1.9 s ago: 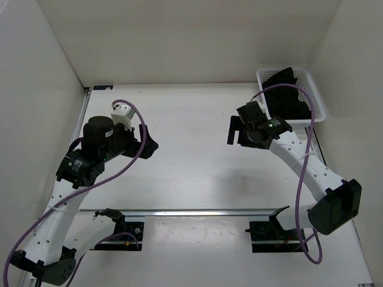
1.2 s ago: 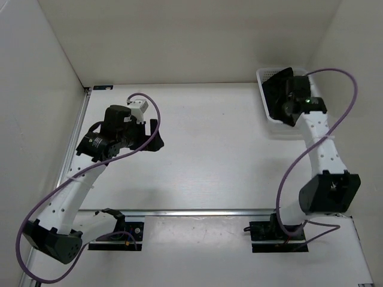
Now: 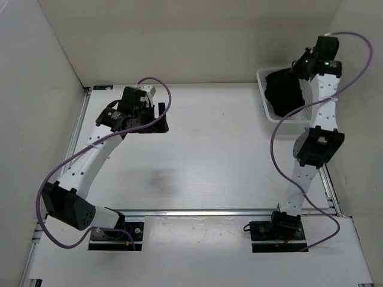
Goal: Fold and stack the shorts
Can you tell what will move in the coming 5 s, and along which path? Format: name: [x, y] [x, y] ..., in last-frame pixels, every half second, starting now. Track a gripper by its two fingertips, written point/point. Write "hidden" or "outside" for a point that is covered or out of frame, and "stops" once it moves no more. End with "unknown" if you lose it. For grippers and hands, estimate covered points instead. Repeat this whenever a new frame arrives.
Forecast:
black shorts: [285, 91] [231, 160] [207, 188] [205, 191] [206, 177] [192, 99] [189, 139] [188, 152] [188, 152] [188, 141] [180, 135]
robot's left gripper: [148, 129]/[168, 128] [131, 113]/[151, 108] [157, 148]/[167, 147] [160, 195]/[176, 192] [169, 162]/[169, 162] [137, 101]/[138, 100] [143, 158]/[146, 156] [134, 192]/[150, 179] [139, 191]/[143, 187] [136, 158]/[136, 158] [130, 118]/[130, 118]
robot's right gripper: [290, 71]/[290, 71] [258, 93]/[258, 93] [246, 145]/[257, 148] [236, 175]/[249, 179] [230, 136]/[230, 136] [248, 79]/[248, 79] [246, 154]/[252, 155] [230, 182]/[243, 190] [224, 180]/[228, 184] [227, 143]/[227, 143] [202, 133]/[212, 134]

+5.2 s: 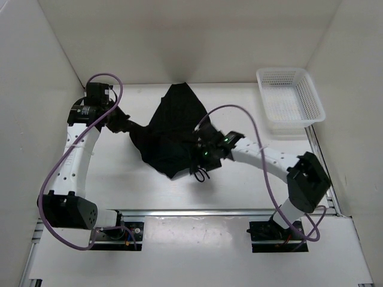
black shorts: [177, 135] [177, 135] [177, 135] [177, 135] [177, 132] [183, 122] [190, 137] [191, 139] [191, 139] [191, 138] [191, 133]
robot's left gripper: [131, 124]/[131, 124] [130, 126]/[130, 126] [129, 127]/[129, 127] [129, 127]/[129, 127] [127, 129]/[127, 129] [128, 121]/[128, 121] [143, 139]/[143, 139] [151, 137]/[151, 137] [151, 137]/[151, 137] [149, 138]/[149, 138] [147, 138]/[147, 138]
robot's right gripper: [191, 172]/[205, 169] [169, 180]/[182, 178] [204, 139]/[204, 139] [164, 173]/[177, 165] [173, 163]/[173, 163] [229, 109]/[229, 109] [231, 135]/[231, 135] [228, 137]/[238, 137] [214, 132]/[220, 134] [213, 140]/[217, 143] [222, 134]/[222, 134]

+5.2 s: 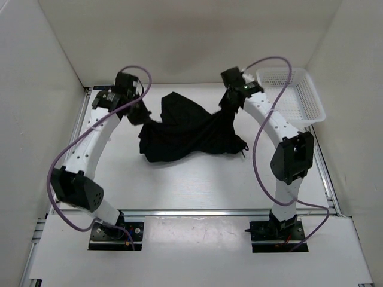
black shorts: [191, 132] [201, 125] [203, 141] [203, 143] [203, 143] [203, 132] [194, 105] [195, 124] [199, 154] stops
robot's left gripper: [150, 121]/[150, 121] [150, 111]/[150, 111] [150, 165]/[161, 159] [143, 187]/[158, 174] [154, 175]/[154, 175] [154, 163]/[154, 163] [129, 63]/[129, 63] [132, 178]/[145, 167] [145, 139]/[151, 136] [171, 125]/[182, 121] [182, 127]/[182, 127]
robot's right gripper: [225, 109]/[225, 109] [253, 105]/[253, 105] [252, 165]/[261, 170] [242, 172]/[255, 182] [245, 171]/[256, 182] [247, 160]/[247, 160] [252, 62]/[253, 62] [238, 169]/[250, 175] [253, 156]/[254, 156] [229, 152]/[232, 152] [227, 152]/[231, 153]

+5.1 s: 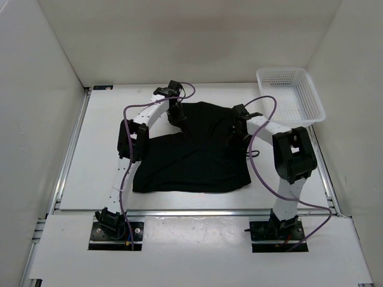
black shorts: [199, 154] [200, 163] [203, 164] [203, 164] [202, 161] [192, 161] [191, 164] [191, 164] [190, 158] [186, 151] [187, 150]
robot's left gripper: [182, 128]/[182, 128] [168, 137]/[170, 136] [156, 121]/[169, 115] [169, 126]/[170, 126] [165, 117]/[165, 117] [138, 104]/[153, 97] [144, 126]/[152, 123] [152, 131]/[155, 129] [146, 107]/[147, 107] [138, 93]/[139, 93] [136, 111]/[151, 102]
robot's right gripper: [227, 152]/[231, 154] [230, 163]/[236, 164] [242, 128]/[253, 132] [249, 141]/[262, 145] [253, 137]/[253, 137] [242, 133]/[242, 133] [239, 141]/[239, 141] [238, 139]/[238, 139] [239, 134]/[239, 134] [244, 125]/[244, 125] [231, 111]/[246, 116]

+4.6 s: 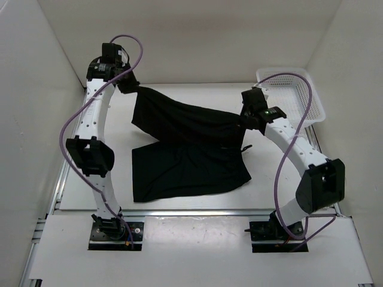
black shorts: [186, 149] [187, 150] [187, 150] [187, 150] [185, 151] [181, 154] [182, 154] [185, 144] [188, 128] [186, 125] [186, 126]
robot's left gripper: [140, 90]/[140, 90] [134, 113]/[148, 104] [134, 117]/[138, 115] [143, 130]/[148, 127] [139, 127]/[139, 127] [129, 146]/[143, 139] [132, 180]/[145, 170] [140, 165]/[151, 157] [145, 132]/[156, 126] [117, 145]/[133, 133] [134, 165]/[148, 155]
robot's right gripper: [243, 123]/[243, 123] [230, 112]/[244, 116] [236, 142]/[246, 144] [241, 144]/[251, 147] [242, 145]/[252, 148] [238, 148]/[251, 152] [233, 166]/[246, 174] [242, 166]/[242, 166] [241, 149]/[241, 149] [237, 140]/[246, 147] [240, 155]/[251, 163]

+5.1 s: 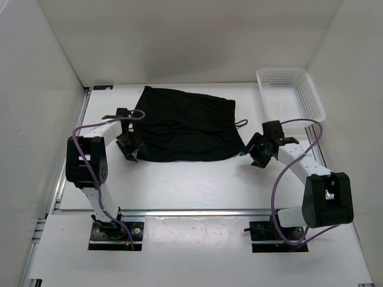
black shorts: [186, 126] [186, 126] [184, 127] [195, 143] [192, 131] [195, 127] [197, 127] [197, 127] [195, 129] [193, 155] [193, 155]
robot's left gripper: [137, 161]/[146, 155] [141, 155]/[141, 155] [135, 155]/[135, 155] [131, 164]/[131, 164] [134, 105]/[134, 105] [146, 95]/[159, 85] [138, 117]/[153, 108] [146, 135]/[154, 131] [144, 142]/[144, 142] [134, 165]/[144, 157] [131, 162]/[146, 153]
robot's right gripper: [241, 155]/[252, 163] [238, 150]/[244, 157] [241, 151]/[241, 151] [251, 173]/[251, 173] [253, 150]/[253, 150] [248, 112]/[260, 121] [247, 144]/[259, 153] [240, 141]/[251, 153] [245, 146]/[245, 146] [246, 167]/[257, 179] [244, 164]/[256, 178]

